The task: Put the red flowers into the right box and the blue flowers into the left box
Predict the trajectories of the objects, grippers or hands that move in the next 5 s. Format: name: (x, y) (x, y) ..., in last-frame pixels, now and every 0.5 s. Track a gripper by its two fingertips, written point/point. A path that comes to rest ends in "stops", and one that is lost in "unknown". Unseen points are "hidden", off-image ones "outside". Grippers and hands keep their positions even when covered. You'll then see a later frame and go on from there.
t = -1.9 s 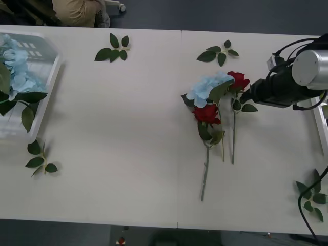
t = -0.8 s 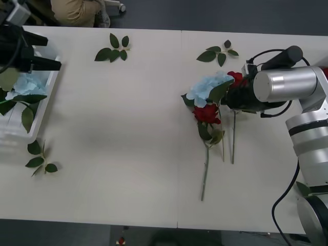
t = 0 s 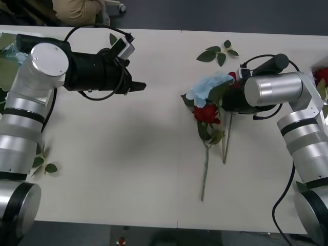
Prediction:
red rose: (233, 109) (238, 109) (250, 99) (284, 80) hidden hidden hidden hidden hidden hidden hidden
robot's left gripper: (145, 85)/(130, 64) (157, 108)/(144, 91) (158, 121)/(146, 95) (150, 124)/(141, 98) (150, 122)/(140, 96) stops
robot's right gripper: (227, 105)/(236, 106) (233, 106)/(233, 106) (244, 97)/(244, 97) (274, 79)/(275, 80) outside outside outside outside outside outside (309, 79)/outside

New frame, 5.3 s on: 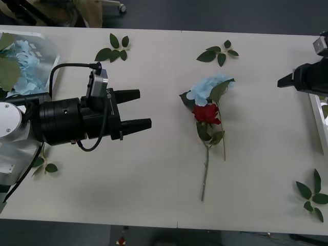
blue flower: (211, 101) (211, 101) (211, 101) (206, 98) (207, 100) (209, 100) (217, 91) (225, 81) (251, 60) (263, 38) (245, 36)
robot's right gripper: (281, 84)/(308, 90) (244, 100)/(271, 100) (220, 104)/(245, 103) (207, 99)/(231, 99) (205, 107)/(229, 105) (213, 106)/(222, 106) (218, 106)/(218, 106) (229, 92)/(229, 92) (256, 71)/(256, 71) (263, 51)/(263, 51) (249, 47)/(249, 47)

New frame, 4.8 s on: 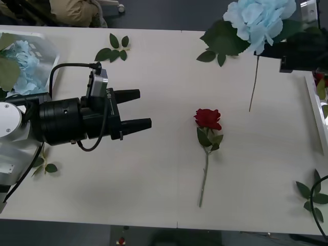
blue flower: (256, 33) (228, 40) (200, 43) (190, 41) (188, 41) (188, 41) (172, 38) (115, 52) (51, 64) (15, 71) hidden
robot's left gripper: (150, 121)/(140, 95) (153, 116)/(144, 92) (179, 115)/(167, 96) (192, 118)/(176, 101) (195, 111)/(188, 103) (191, 106)/(191, 106) (177, 105)/(177, 105) (114, 115)/(114, 115) (38, 123)/(38, 123) outside outside
robot's right gripper: (255, 48)/(255, 48) (233, 50)/(233, 50) (191, 57)/(191, 57) (184, 55)/(184, 55) (181, 58)/(181, 58) (181, 58)/(181, 58) (183, 63)/(180, 53) (184, 66)/(180, 51) (216, 89)/(211, 77) (222, 95)/(233, 93) (207, 129)/(229, 123)

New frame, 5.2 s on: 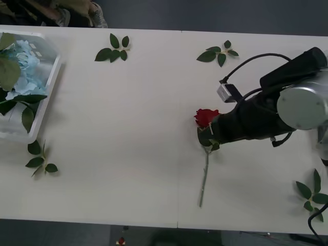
red rose: (208, 146) (208, 146) (208, 146) (208, 146) (207, 146) (207, 146) (210, 143) (222, 122) (257, 89) hidden hidden
robot's left gripper: outside outside outside outside outside (49, 105)/(29, 89) (100, 109)/(80, 89) (131, 105)/(115, 77) (144, 122)/(135, 99) (143, 112)/(143, 87) (150, 117)/(150, 91)
robot's right gripper: (201, 136)/(226, 132) (199, 142)/(228, 140) (200, 144)/(227, 142) (199, 149)/(226, 147) (193, 148)/(219, 147) (200, 139)/(209, 139) (205, 140)/(205, 139) (216, 113)/(216, 113) (265, 77)/(265, 77) (309, 56)/(309, 56) outside

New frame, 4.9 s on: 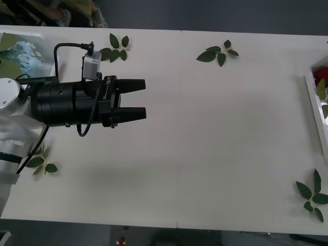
robot's left gripper: (145, 111)/(145, 86) (157, 129)/(156, 97) (157, 150)/(153, 115) stops
robot's right gripper: outside outside outside outside (327, 78)/outside (305, 78)/(321, 59) (269, 100)/(273, 75) (228, 122)/(225, 96) (219, 131)/(212, 105) (223, 136)/(217, 111) (225, 138)/(218, 113)

